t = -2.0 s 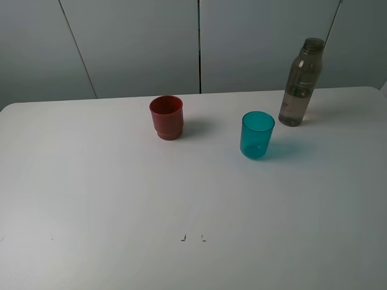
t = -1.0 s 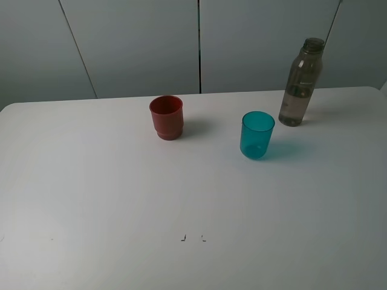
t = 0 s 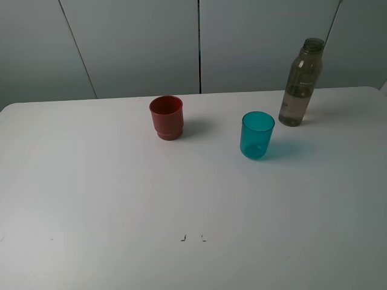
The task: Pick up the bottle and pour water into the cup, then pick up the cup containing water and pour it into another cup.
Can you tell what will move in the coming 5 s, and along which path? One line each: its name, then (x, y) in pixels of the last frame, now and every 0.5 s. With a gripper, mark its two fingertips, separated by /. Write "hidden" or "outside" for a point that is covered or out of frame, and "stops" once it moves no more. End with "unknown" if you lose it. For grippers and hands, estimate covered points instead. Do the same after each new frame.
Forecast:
black robot gripper: outside outside outside outside (296, 111)/(321, 104) (289, 107)/(314, 99) (282, 102)/(308, 94) (278, 95)/(306, 88) (280, 90)/(305, 85) (281, 85)/(305, 82) (281, 85)/(304, 81)

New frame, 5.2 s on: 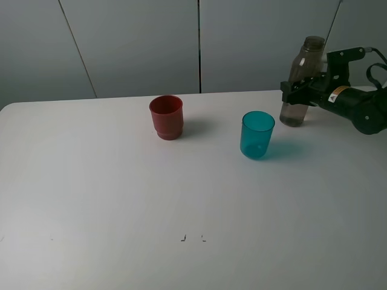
smoky transparent bottle: (303, 82) (296, 83) (290, 84) (292, 83) (293, 83) (294, 83) (295, 83) stops
black robot gripper: (281, 85)/(304, 82) (275, 91)/(299, 79) (270, 95)/(294, 76) (274, 94)/(292, 72) (278, 95)/(291, 68) (283, 97)/(289, 64) (287, 99)/(289, 67) (289, 100)/(287, 68) (292, 100)/(285, 69) stops

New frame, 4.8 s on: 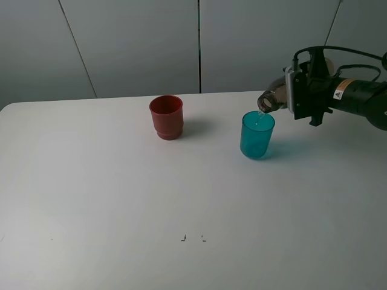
smoky transparent bottle: (297, 84) (298, 83) (299, 82) (299, 80) (299, 79) (299, 77) (296, 78) (294, 80) (296, 76) (305, 65) (307, 67)
black robot gripper: (294, 101)/(284, 69) (295, 100)/(284, 68) (296, 99)/(285, 67) (297, 97)/(285, 65) (298, 96)/(284, 64) (298, 94)/(284, 63) (294, 95)/(283, 64) (289, 97)/(283, 64) (282, 90)/(290, 62) (284, 75)/(305, 58) (283, 72)/(309, 64)

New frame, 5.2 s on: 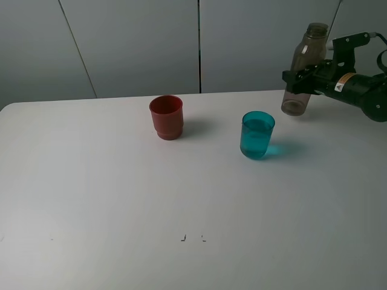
black robot gripper: (282, 74)/(307, 69) (282, 75)/(307, 69) (281, 80)/(306, 75) (278, 82)/(308, 75) (278, 87)/(310, 79) (286, 95)/(316, 87) (299, 113)/(327, 103) (283, 147)/(314, 125) (273, 157)/(302, 135) (260, 155)/(288, 133) (247, 152)/(274, 131)

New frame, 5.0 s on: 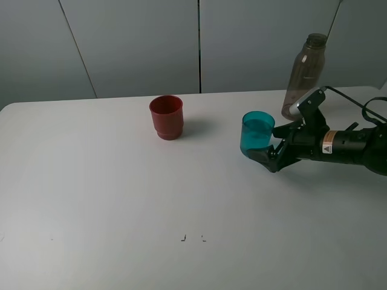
teal translucent cup: (257, 135) (257, 135) (257, 135) (257, 135) (257, 135) (257, 135) (256, 136) (254, 134) (256, 115) (242, 91) (223, 66)
black robot gripper: (246, 152)/(273, 131) (240, 144)/(268, 124) (237, 140)/(265, 119) (235, 140)/(263, 118) (233, 140)/(262, 119) (230, 141)/(260, 119) (233, 138)/(257, 123) (232, 136)/(255, 122) (232, 117)/(256, 104) (219, 93)/(243, 81) (201, 66)/(223, 58)

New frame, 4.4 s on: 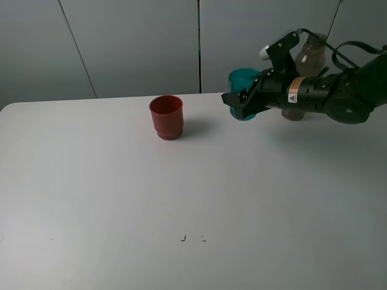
teal translucent cup: (244, 94) (225, 69) (207, 55) (189, 58) (188, 62) (187, 64) (185, 65) (184, 66) (183, 69) stops
black robot gripper: (221, 96)/(246, 84) (203, 69)/(225, 61) (185, 54)/(206, 47) (169, 57)/(186, 49) (169, 66)/(184, 53) (168, 69)/(183, 54) (167, 72)/(181, 55) (166, 75)/(180, 57) (166, 81)/(178, 58) (167, 86)/(177, 59) (170, 88)/(175, 58)

